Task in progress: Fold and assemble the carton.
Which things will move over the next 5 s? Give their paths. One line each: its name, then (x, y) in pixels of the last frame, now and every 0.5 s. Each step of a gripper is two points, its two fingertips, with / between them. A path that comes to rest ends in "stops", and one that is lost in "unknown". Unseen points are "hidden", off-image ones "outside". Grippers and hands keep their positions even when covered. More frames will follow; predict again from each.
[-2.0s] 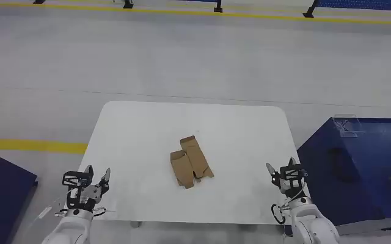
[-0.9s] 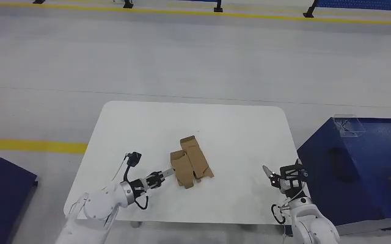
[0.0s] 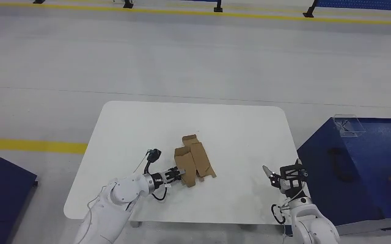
brown cardboard carton: (194, 161) (196, 164) (198, 182) (204, 189) (204, 189) (205, 191) (185, 177) (177, 167) (181, 165) (207, 154) (207, 152)
robot's left gripper: (185, 171)/(186, 170) (185, 174)/(185, 174) (187, 196)/(187, 196) (190, 199)/(190, 199) (190, 203)/(190, 203) (158, 187)/(160, 180) (151, 184)/(154, 174) stops
robot's right gripper: (261, 167)/(297, 161) (261, 168)/(297, 161) (243, 184)/(250, 173) (226, 179)/(222, 179) (213, 185)/(213, 185) (214, 185)/(214, 185) (192, 177)/(192, 177) (192, 168)/(192, 167) (191, 166)/(191, 166) (216, 153)/(216, 154) (221, 150)/(221, 151)

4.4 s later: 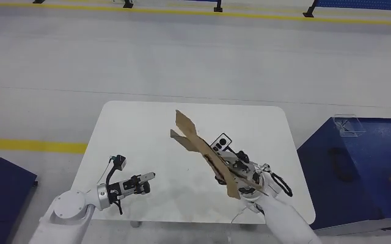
brown cardboard carton: (207, 155) (207, 153) (206, 150) (205, 148) (204, 146) (202, 144) (189, 160) (212, 163) (202, 158) (183, 153) (203, 148)
robot's right gripper: (218, 153)/(217, 154) (217, 156)/(217, 157) (225, 145)/(225, 145) (214, 155)/(214, 155) (210, 155)/(210, 155) (220, 134)/(220, 133) (199, 162)/(199, 162) (216, 164)/(217, 163) (198, 161)/(198, 160) (200, 156)/(199, 156) (232, 135)/(231, 135)

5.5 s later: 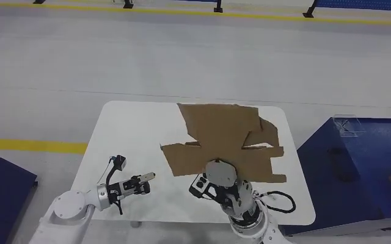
brown cardboard carton: (224, 143) (184, 173) (188, 187) (181, 193) (177, 198) (177, 200) (178, 204) (182, 205) (189, 194) (196, 181) (199, 173)
robot's left gripper: (151, 184)/(154, 174) (142, 173)/(142, 159) (149, 184)/(145, 169) (160, 206)/(159, 189) (166, 202)/(166, 201) (162, 201)/(161, 201) (167, 216)/(167, 217) (168, 212)/(166, 218) (172, 198)/(161, 235) (192, 204)/outside (176, 190)/(165, 231)
robot's right gripper: (219, 156)/(218, 156) (204, 166)/(203, 167) (200, 180)/(200, 180) (191, 188)/(191, 189) (188, 190)/(188, 192) (214, 156)/(203, 183) (201, 164)/(194, 186) (193, 176)/(193, 176) (192, 165)/(192, 166) (190, 161)/(190, 162) (209, 148)/(208, 148)

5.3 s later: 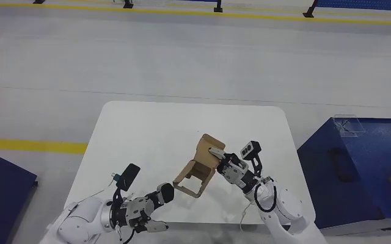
brown cardboard carton: (199, 170) (203, 159) (209, 160) (210, 165) (205, 173) (202, 173) (197, 165) (190, 167) (197, 167) (206, 166) (216, 179)
robot's left gripper: (175, 190)/(165, 231) (166, 164)/(172, 221) (150, 144)/(178, 191) (152, 150)/(187, 185) (164, 152)/(199, 189) (183, 160)/(189, 167) (184, 162)/(184, 163) (178, 158)/(179, 158) (185, 159)/(185, 159) (188, 158)/(187, 158) (201, 184)/(201, 184)
robot's right gripper: (209, 148)/(208, 148) (217, 136)/(216, 136) (218, 137)/(217, 137) (213, 142)/(213, 142) (207, 147)/(207, 148) (205, 150)/(205, 150) (212, 143)/(195, 164) (259, 126)/(226, 154) (279, 124)/(238, 148) (291, 118)/(248, 138) (281, 120)/(246, 145)

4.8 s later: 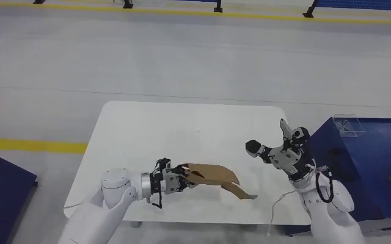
brown cardboard carton: (214, 178) (218, 181) (219, 188) (221, 189) (222, 185) (222, 185) (220, 174) (228, 162) (234, 151) (221, 174) (215, 184)
robot's left gripper: (201, 175)/(201, 175) (203, 183)/(203, 183) (205, 184)/(205, 183) (207, 187)/(207, 186) (208, 191)/(208, 190) (208, 192)/(208, 192) (200, 183)/(201, 174) (183, 175)/(177, 144) (181, 168)/(174, 140) (162, 150)/(146, 148) (183, 171)/(182, 189)
robot's right gripper: (284, 119)/(246, 144) (277, 121)/(244, 147) (261, 144)/(235, 175) (253, 155)/(226, 191) (246, 145)/(222, 181) (235, 153)/(222, 176) (226, 162)/(226, 163) (235, 150)/(235, 150) (242, 149)/(242, 149) (227, 174)/(227, 174) (222, 181)/(222, 181)

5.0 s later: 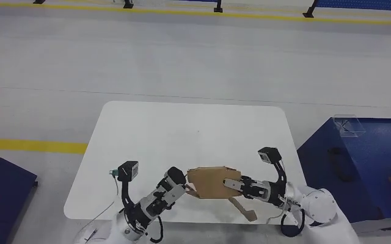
brown cardboard carton: (215, 184) (215, 183) (220, 179) (227, 174) (234, 168) (232, 171) (227, 173) (223, 170) (218, 175) (216, 176) (239, 156)
robot's left gripper: (183, 171)/(182, 189) (188, 171)/(191, 182) (191, 172)/(193, 188) (174, 158)/(170, 166) (178, 165)/(185, 169) (191, 171)/(201, 177) (183, 163)/(188, 162) (187, 172)/(195, 177) (189, 172)/(200, 176) (192, 171)/(205, 173) (176, 157)/(167, 141)
robot's right gripper: (222, 181)/(222, 181) (225, 177)/(225, 177) (217, 186)/(217, 186) (232, 169)/(232, 169) (258, 159)/(257, 159) (242, 174)/(241, 174) (247, 163)/(247, 163) (234, 168)/(234, 168) (227, 171)/(227, 171) (228, 169)/(228, 170) (252, 144)/(252, 144)

